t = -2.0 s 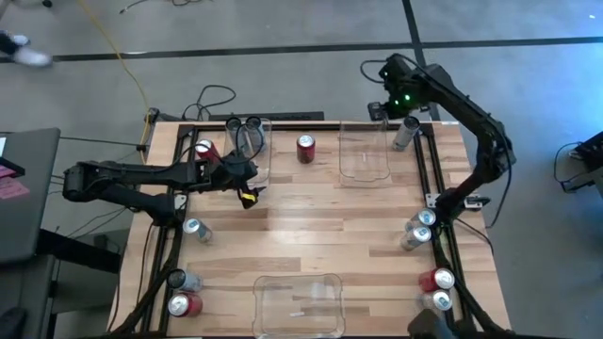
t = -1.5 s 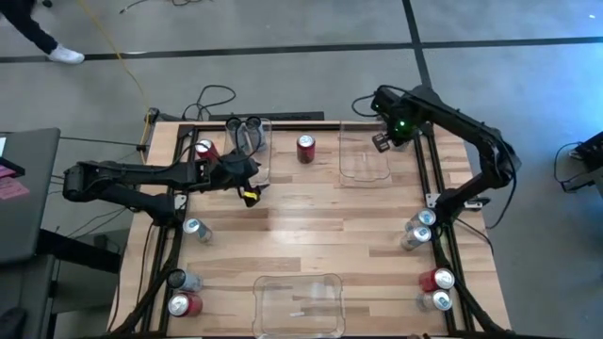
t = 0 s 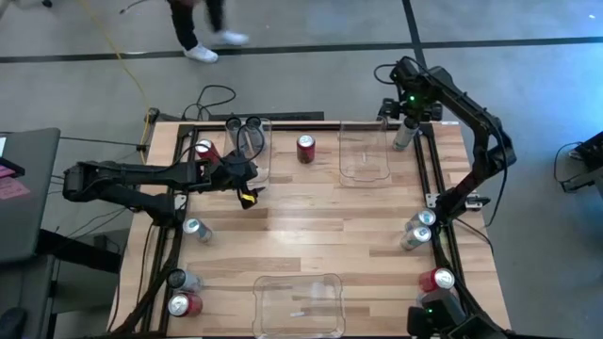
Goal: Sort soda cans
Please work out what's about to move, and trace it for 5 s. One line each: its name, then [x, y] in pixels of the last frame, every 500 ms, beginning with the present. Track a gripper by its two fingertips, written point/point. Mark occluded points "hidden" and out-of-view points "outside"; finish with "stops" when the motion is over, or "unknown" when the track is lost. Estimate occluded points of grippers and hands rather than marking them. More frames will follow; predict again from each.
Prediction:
robot's right gripper: [397, 119]/[414, 121] [395, 115]/[412, 120] [394, 122]/[411, 125] [398, 102]/[404, 103] [409, 110]/[409, 110] [409, 118]/[409, 118] [399, 128]/[399, 128] [394, 125]/[396, 125] [394, 117]/[399, 117] [377, 125]/[380, 125] [379, 133]/[383, 133]

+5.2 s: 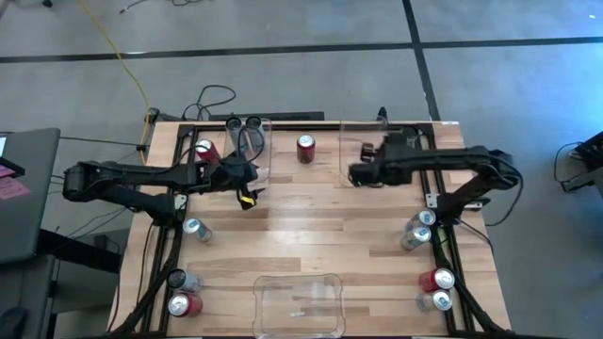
slim silver can with black top: [404, 143] [404, 143] [404, 143] [404, 143] [404, 143] [404, 143] [404, 143] [401, 143] [389, 139] [354, 147] [313, 172]
clear plastic container: [365, 153] [365, 153] [365, 153] [365, 153] [365, 153] [365, 153] [365, 153] [363, 153] [356, 152] [351, 151] [351, 151]
robot's left gripper: [260, 168]/[266, 188] [261, 161]/[268, 181] [259, 152]/[267, 171] [262, 148]/[270, 168] [264, 147]/[272, 167] [264, 148]/[271, 168] [264, 149]/[271, 168] [263, 146]/[271, 166] [265, 155]/[272, 175] [278, 163]/[281, 185] [288, 175]/[287, 199]
robot's right gripper: [392, 144]/[396, 145] [407, 156]/[410, 156] [413, 153]/[414, 153] [424, 148]/[424, 148] [405, 140]/[419, 143] [395, 138]/[418, 142] [396, 133]/[418, 137] [396, 136]/[409, 137] [388, 132]/[402, 130] [348, 145]/[358, 137] [314, 174]/[321, 163]

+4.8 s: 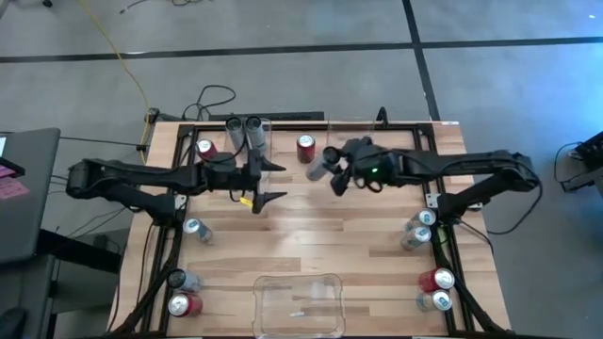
slim silver can with black top: [322, 164] [299, 184] [297, 188] [296, 186] [269, 163] [251, 153] [246, 154] [241, 154] [243, 157] [240, 163] [239, 163]
robot's left gripper: [287, 172]/[287, 194] [295, 172]/[295, 199] [303, 175]/[303, 197] [302, 177]/[302, 193] [272, 147]/[277, 162] [237, 139]/[246, 149] [231, 141]/[241, 149] [237, 144]/[248, 152] [238, 147]/[250, 155] stops
robot's right gripper: [323, 164]/[332, 153] [301, 186]/[307, 172] [299, 192]/[304, 178] [300, 193]/[306, 177] [322, 174]/[333, 156] [330, 166]/[342, 151] stops

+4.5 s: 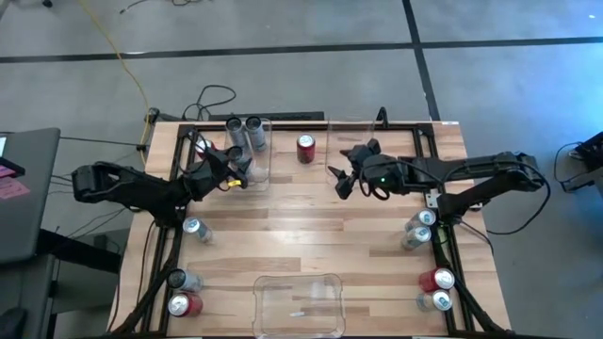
slim silver can with black top: [240, 163] [239, 163] [237, 162] [235, 161] [235, 157] [235, 152] stops
robot's left gripper: [239, 147]/[253, 158] [238, 145]/[251, 156] [230, 143]/[244, 154] [230, 141]/[242, 151] [226, 133]/[240, 142] [229, 133]/[242, 141] [231, 131]/[244, 140] [229, 131]/[245, 142] [223, 126]/[240, 139] [228, 144]/[240, 161] [236, 184]/[235, 206]

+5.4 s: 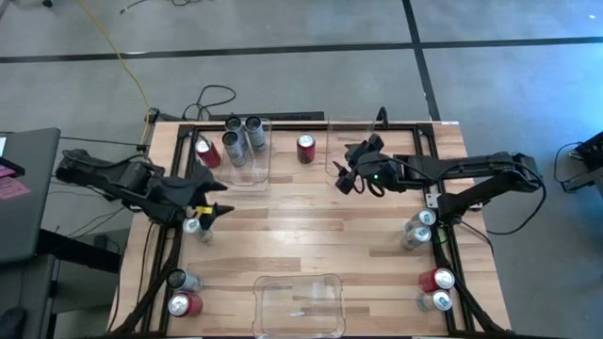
slim silver can with black top: [186, 281] [186, 281] [186, 281] [186, 281] [185, 281] [184, 281] [184, 280] [183, 276] [191, 271] [215, 224] [239, 176]
robot's left gripper: [228, 190]/[234, 210] [195, 227]/[204, 245] [178, 240]/[189, 257] [178, 267]/[186, 287] [176, 266]/[185, 287] [175, 265]/[183, 287] [174, 264]/[183, 285] [173, 263]/[180, 279] [182, 257]/[189, 272] [206, 212]/[216, 225] [228, 163]/[238, 175]

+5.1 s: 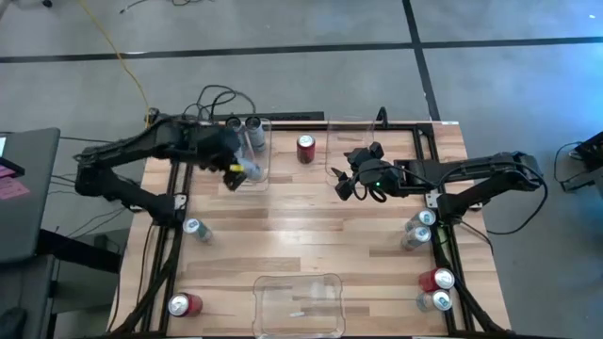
slim silver can with black top: [244, 167] [254, 156] stops
robot's left gripper: [232, 157]/[242, 169] [247, 148]/[254, 161] [253, 138]/[260, 152] [252, 140]/[258, 153] [253, 142]/[259, 155] [253, 142]/[259, 155] [252, 139]/[260, 156] [245, 130]/[253, 148] [247, 134]/[256, 152] [248, 131]/[257, 150] [232, 141]/[245, 159]
robot's right gripper: [331, 169]/[344, 154] [331, 167]/[344, 153] [332, 165]/[346, 151] [332, 165]/[345, 151] [332, 165]/[345, 151] [332, 165]/[345, 151] [332, 165]/[345, 151] [332, 164]/[345, 151] [332, 164]/[345, 151] [317, 168]/[329, 153] [289, 166]/[294, 158]

